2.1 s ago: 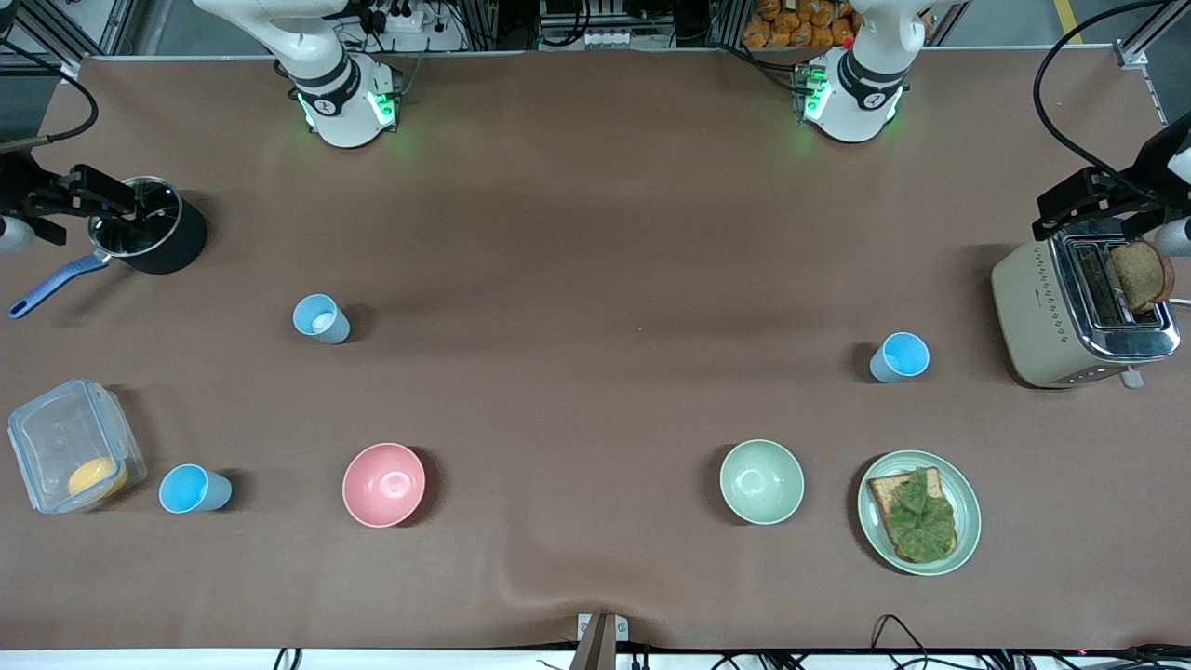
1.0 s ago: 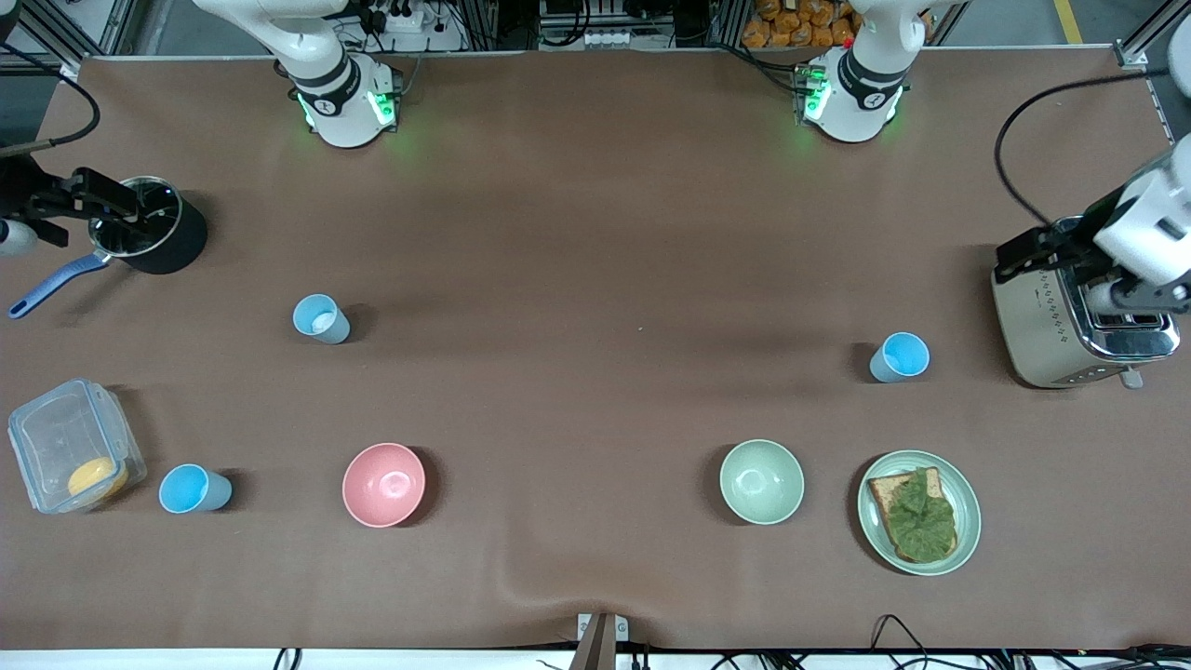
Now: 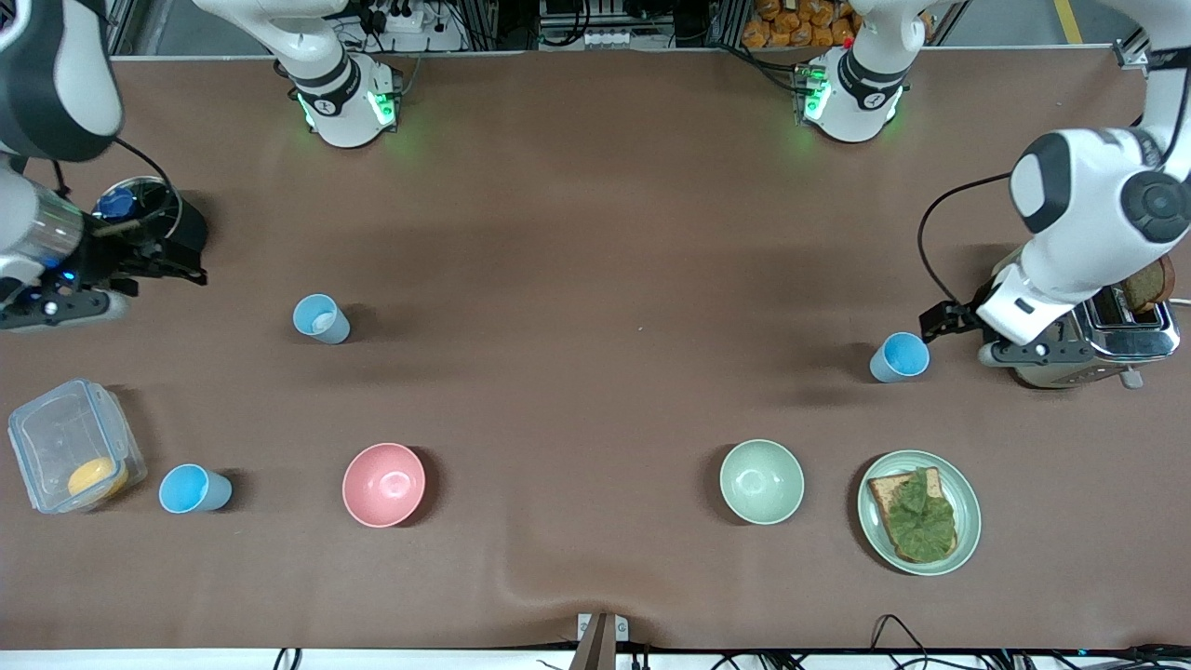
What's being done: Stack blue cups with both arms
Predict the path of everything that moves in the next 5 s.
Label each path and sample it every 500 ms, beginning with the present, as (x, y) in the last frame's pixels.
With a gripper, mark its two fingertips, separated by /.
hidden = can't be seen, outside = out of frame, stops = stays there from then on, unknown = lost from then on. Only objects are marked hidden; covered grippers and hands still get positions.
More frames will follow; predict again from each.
pale blue cup: (320, 318) (320, 318) (320, 318) (320, 318) (320, 318) (323, 319) (330, 320) (349, 319) (408, 311) (504, 296) (576, 297)
robot's left gripper: (926, 340)/(983, 339) (905, 353)/(957, 352) (911, 359)/(963, 359) (913, 360)/(946, 360) (912, 360)/(938, 360) (917, 360)/(928, 359) (921, 359)/(922, 359) (917, 360)/(918, 360) (916, 361)/(917, 361) stops
robot's right gripper: (139, 289)/(203, 279) (186, 316)/(243, 306) (222, 329)/(275, 322) (252, 333)/(301, 328) (265, 325)/(313, 320) (275, 321)/(315, 317) (306, 320)/(310, 320) (321, 322)/(322, 322) (391, 314)/(392, 314) (484, 289)/(485, 290) (563, 292)/(564, 292)

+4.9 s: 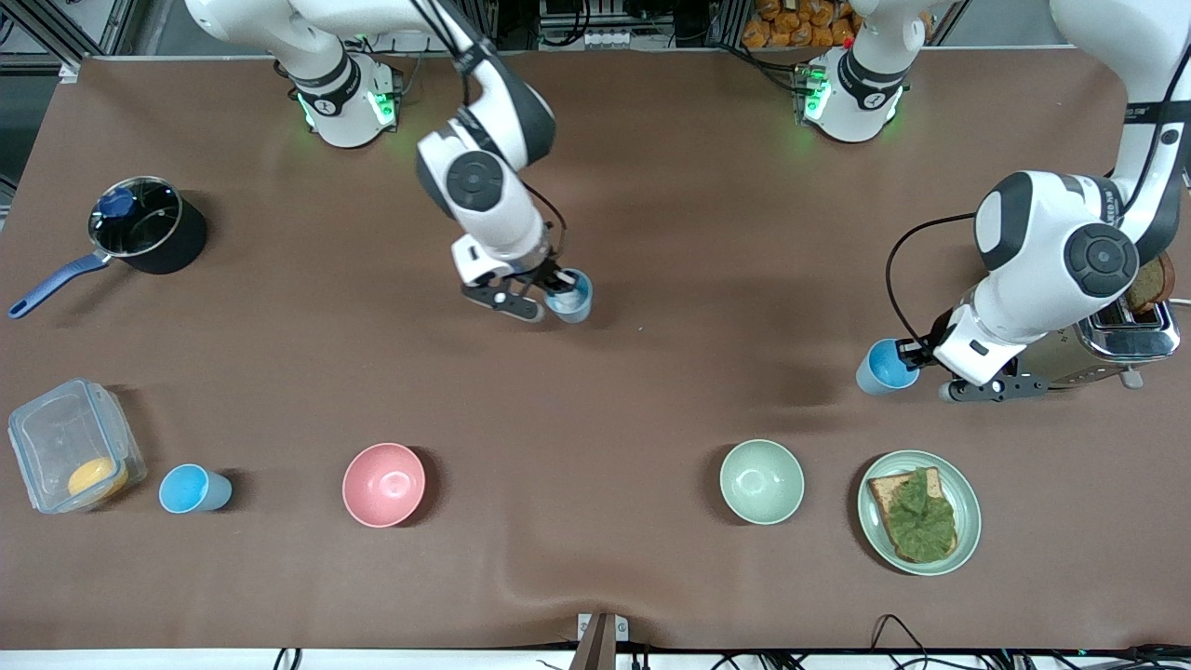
pale blue cup: (568, 296) (599, 302) stops
bright blue cup: (886, 367) (881, 368) (853, 360) (763, 333) (673, 303) (616, 290) (596, 295) stops
robot's left gripper: (910, 366)/(912, 366) (907, 368)/(908, 368) (886, 366)/(888, 366) (805, 344)/(807, 344) (685, 291)/(686, 291) (625, 280)/(627, 280) (616, 287)/(618, 287) (614, 290)/(621, 289) (643, 345)/(690, 332) (755, 358)/(820, 347) (878, 342)/(952, 339)
robot's right gripper: (549, 290)/(550, 290) (582, 295)/(586, 297) (567, 290)/(603, 307) (485, 300)/(536, 317) (317, 313)/(375, 318) (215, 287)/(274, 284) (197, 289)/(256, 284) (182, 291)/(244, 286) (141, 278)/(208, 274) (112, 269)/(184, 264) (104, 250)/(178, 244)

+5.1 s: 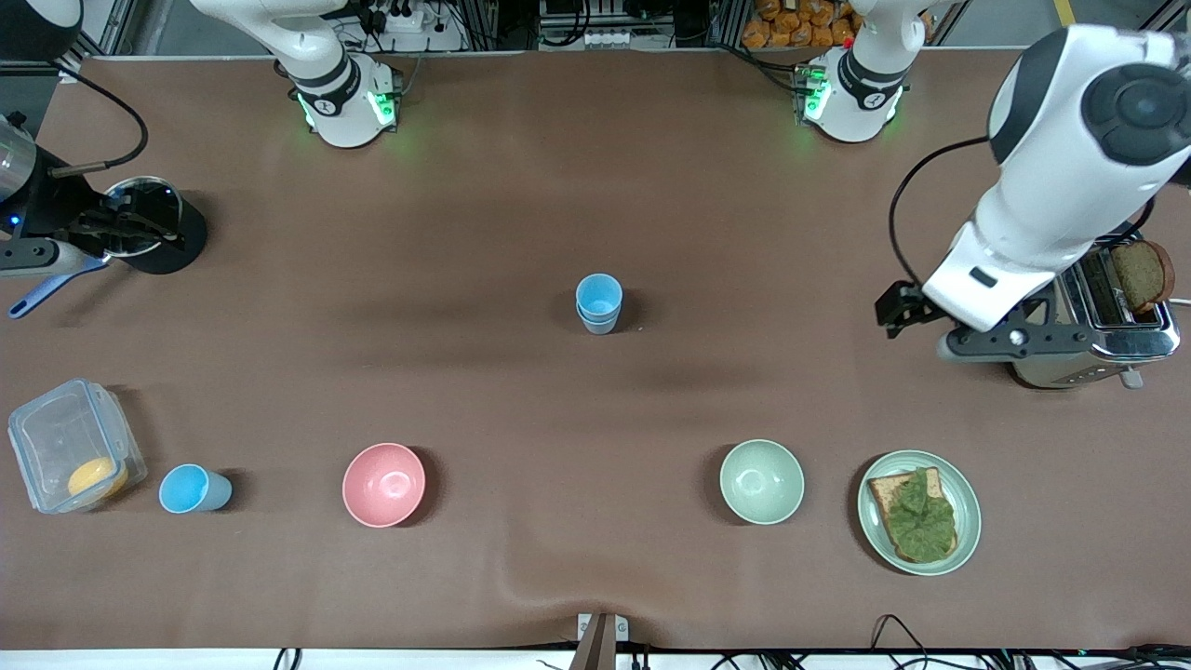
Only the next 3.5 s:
robot's left gripper: (892, 333)/(967, 330) (927, 314)/(1006, 310) (977, 286)/(1056, 288) (998, 269)/(1078, 272) (997, 264)/(1075, 265) (1020, 236)/(1098, 227) (1001, 227)/(1079, 221) (1009, 233)/(1087, 226)

